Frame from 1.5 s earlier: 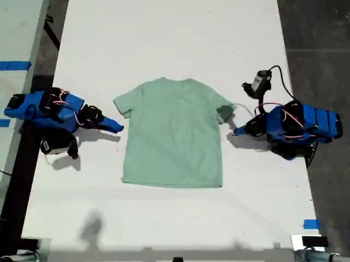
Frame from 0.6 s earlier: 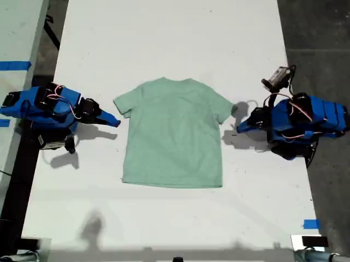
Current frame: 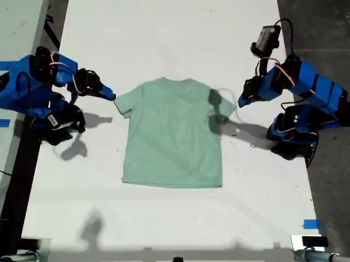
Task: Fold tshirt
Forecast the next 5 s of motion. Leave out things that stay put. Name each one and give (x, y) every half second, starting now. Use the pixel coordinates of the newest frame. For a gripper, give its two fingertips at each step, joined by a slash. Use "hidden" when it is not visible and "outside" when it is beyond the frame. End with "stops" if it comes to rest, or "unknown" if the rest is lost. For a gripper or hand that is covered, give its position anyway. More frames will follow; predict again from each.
robot's left gripper: (112, 98)/(112, 98) (110, 87)/(110, 87) (110, 87)/(110, 87) (113, 86)/(113, 86) (115, 87)/(115, 87) (116, 88)/(116, 88) (116, 88)/(116, 88) (116, 89)/(116, 89) (117, 89)/(117, 89) (120, 94)/(134, 95) (121, 97)/(136, 97)
robot's right gripper: (242, 102)/(242, 102) (240, 90)/(239, 90) (242, 93)/(231, 96) (242, 103)/(230, 106) (240, 106)/(229, 109) (240, 105)/(239, 105) (218, 95)/(218, 95) (186, 112)/(184, 112) (192, 103)/(176, 107) (216, 99)/(201, 103) (223, 101)/(209, 104)

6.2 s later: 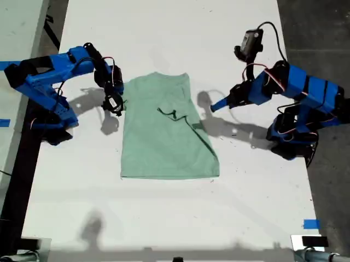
green t-shirt: (164, 129) (168, 130) (170, 132) (170, 132) (170, 132) (170, 132) (170, 132) (172, 132) (171, 133) (168, 132) (166, 132)
robot's left gripper: (119, 93)/(119, 93) (155, 91)/(155, 91) (172, 99)/(174, 100) (159, 100)/(172, 102) (137, 124)/(149, 124) (133, 136)/(145, 137) (132, 139)/(144, 140) stops
robot's right gripper: (230, 105)/(217, 107) (231, 105)/(218, 107) (235, 107)/(223, 109) (234, 111)/(224, 112) (228, 131)/(217, 135) (223, 147)/(212, 151) (219, 151)/(213, 154) (219, 153)/(218, 153) (209, 150)/(209, 150) (186, 160)/(185, 160) (192, 154)/(180, 161)

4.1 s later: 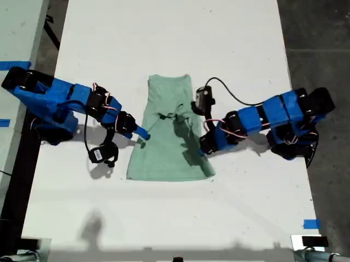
green t-shirt: (170, 133) (168, 132) (166, 132) (166, 132) (166, 132) stops
robot's left gripper: (132, 138)/(144, 139) (132, 139)/(144, 140) (132, 140)/(144, 140) (127, 149)/(138, 151) (126, 153)/(129, 153) (123, 148)/(124, 148) (149, 155)/(149, 155) (136, 150)/(146, 154) (120, 148)/(128, 149) (114, 150)/(123, 151) (122, 163)/(132, 165)
robot's right gripper: (203, 152)/(202, 152) (184, 160)/(179, 163) (195, 150)/(184, 156) (207, 142)/(197, 146) (205, 143)/(197, 147) (205, 143)/(197, 147) (205, 144)/(198, 148) (206, 144)/(198, 148) (206, 144)/(198, 147) (198, 144)/(188, 149) (196, 154)/(185, 161)

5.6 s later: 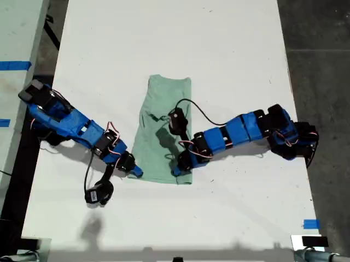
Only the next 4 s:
green t-shirt: (163, 132) (165, 138) (168, 145) (170, 141) (170, 126) (170, 117) stops
robot's left gripper: (129, 174)/(138, 177) (131, 175)/(131, 175) (141, 189)/(141, 189) (141, 187)/(142, 187) (153, 130)/(154, 131) (151, 98)/(155, 99) (108, 59)/(119, 54) (112, 114)/(113, 113) (117, 134)/(118, 133)
robot's right gripper: (187, 167)/(177, 173) (184, 171)/(184, 171) (196, 177)/(195, 177) (191, 169)/(190, 170) (185, 125)/(184, 126) (191, 103)/(188, 103) (241, 68)/(222, 67) (248, 113)/(245, 112) (239, 137)/(238, 137)

